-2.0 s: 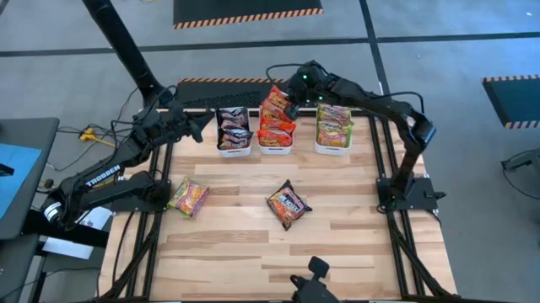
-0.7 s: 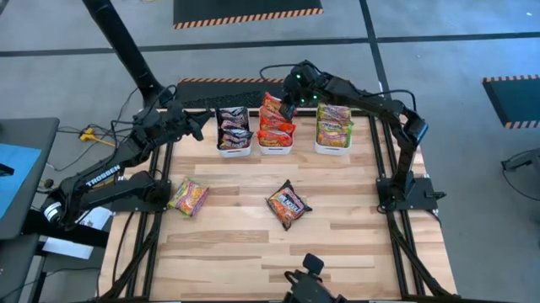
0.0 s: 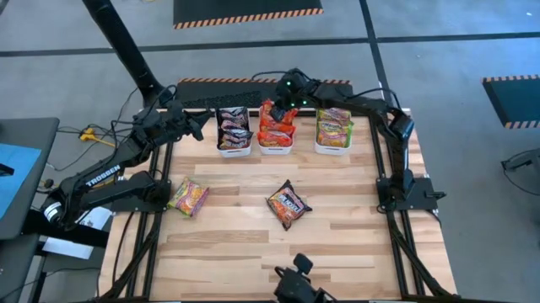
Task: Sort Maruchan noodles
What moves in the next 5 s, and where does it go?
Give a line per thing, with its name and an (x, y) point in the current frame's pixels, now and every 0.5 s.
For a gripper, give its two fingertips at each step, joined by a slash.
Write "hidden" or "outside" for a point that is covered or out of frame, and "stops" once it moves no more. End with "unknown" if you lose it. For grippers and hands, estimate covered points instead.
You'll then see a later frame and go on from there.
robot's left gripper: (209, 112)/(211, 113) (209, 112)/(211, 113) (209, 112)/(211, 113) (209, 112)/(211, 113) (209, 113)/(211, 114) (210, 114)/(212, 116) (210, 115)/(212, 117) (210, 116)/(212, 118) (211, 119)/(213, 122) (211, 121)/(213, 124) (212, 126)/(213, 128)
robot's right gripper: (271, 107)/(274, 103) (270, 114)/(273, 110) (270, 112)/(273, 109) (280, 130)/(282, 127) (275, 161)/(277, 157) (276, 162)/(278, 158) (275, 156)/(278, 152) (278, 156)/(281, 153) (283, 177)/(286, 174) (296, 186)/(299, 182) (319, 181)/(322, 176)

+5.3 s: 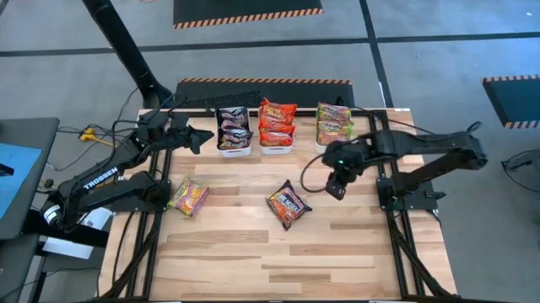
black and orange noodle packet: (289, 205) (289, 205) (289, 205) (285, 205) (279, 206) (274, 210) (262, 207) (248, 181) (240, 141) (236, 107) (235, 100)
robot's right gripper: (325, 185)/(328, 180) (324, 200)/(326, 195) (303, 208)/(307, 199) (296, 208)/(302, 200) (288, 207)/(295, 200) (285, 208)/(287, 207) (272, 205)/(273, 205) (257, 176)/(257, 176) (254, 136)/(254, 136) (249, 103)/(249, 102) (252, 91)/(252, 91)

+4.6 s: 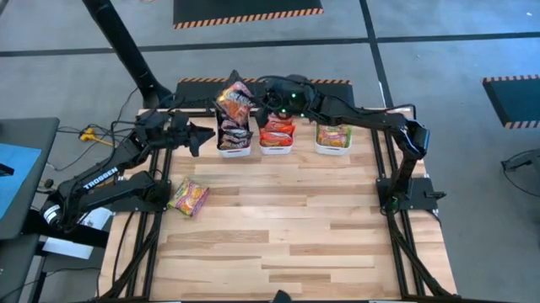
black and orange noodle packet: (235, 101) (235, 100) (240, 123) (241, 130) (243, 137) (244, 142) (243, 142) (241, 141) (236, 143) (232, 140) (231, 137)
robot's left gripper: (214, 130)/(215, 132) (213, 123)/(215, 127) (214, 126)/(216, 130) (218, 127)/(220, 131) (227, 132)/(228, 136) (234, 136)/(235, 140) (234, 137)/(234, 138) (234, 138)/(234, 139) (228, 137)/(228, 138) (223, 142)/(223, 142) (222, 138)/(222, 138)
robot's right gripper: (250, 98)/(250, 98) (250, 94)/(250, 94) (251, 112)/(251, 112) (253, 126)/(253, 126) (251, 131)/(251, 131) (251, 132)/(251, 131) (251, 132)/(251, 131) (248, 130)/(251, 123) (252, 121)/(255, 111) stops

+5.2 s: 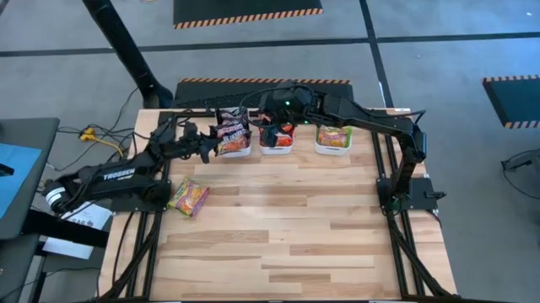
robot's left gripper: (223, 137)/(223, 138) (220, 132)/(221, 132) (223, 131)/(223, 131) (223, 131)/(223, 131) (229, 133)/(229, 133) (227, 136)/(229, 137) (229, 135)/(231, 138) (228, 128)/(230, 131) (225, 117)/(227, 120) (231, 101)/(232, 104) (238, 131)/(241, 137)

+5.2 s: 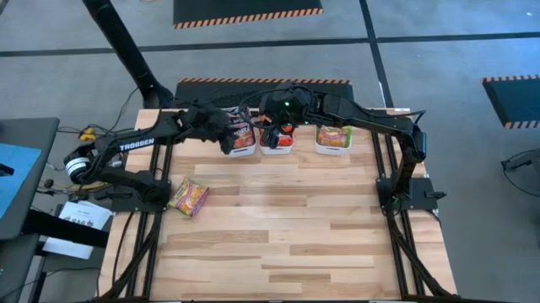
robot's left gripper: (236, 131)/(240, 136) (234, 138)/(237, 141) (237, 146)/(240, 149) (230, 147)/(233, 151) (227, 145)/(230, 148) (226, 137)/(229, 140) (219, 137)/(222, 140) (222, 146)/(223, 150) (209, 176)/(213, 178) (192, 190)/(199, 192) (187, 192)/(196, 195)
robot's right gripper: (255, 123)/(258, 114) (255, 123)/(258, 114) (255, 123)/(258, 114) (255, 123)/(258, 114) (255, 124)/(258, 114) (255, 124)/(259, 114) (254, 134)/(257, 122) (254, 138)/(258, 126) (257, 142)/(260, 129) (260, 142)/(263, 130) (262, 144)/(265, 132)

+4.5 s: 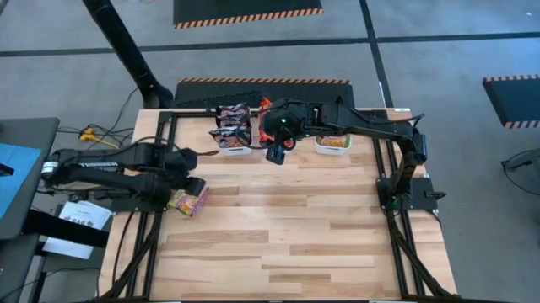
green and pink noodle packet: (189, 197) (189, 197) (189, 197) (189, 198) (188, 198) (192, 195) (197, 190) (210, 187) (225, 185) (233, 182) (238, 179)
robot's left gripper: (192, 190)/(199, 192) (187, 192)/(196, 195) (191, 192)/(199, 195) (191, 194)/(200, 198) (195, 198)/(197, 199) (206, 199)/(206, 199) (215, 199)/(215, 199) (217, 193)/(217, 193) (227, 189)/(227, 189) (233, 188)/(233, 188) (235, 186)/(235, 186)
robot's right gripper: (260, 142)/(263, 130) (262, 144)/(265, 132) (264, 145)/(267, 133) (264, 145)/(267, 133) (264, 145)/(267, 133) (267, 150)/(270, 137) (270, 165)/(274, 154) (280, 199)/(283, 188) (285, 216)/(291, 204) (270, 204)/(275, 195) (261, 175)/(268, 167)

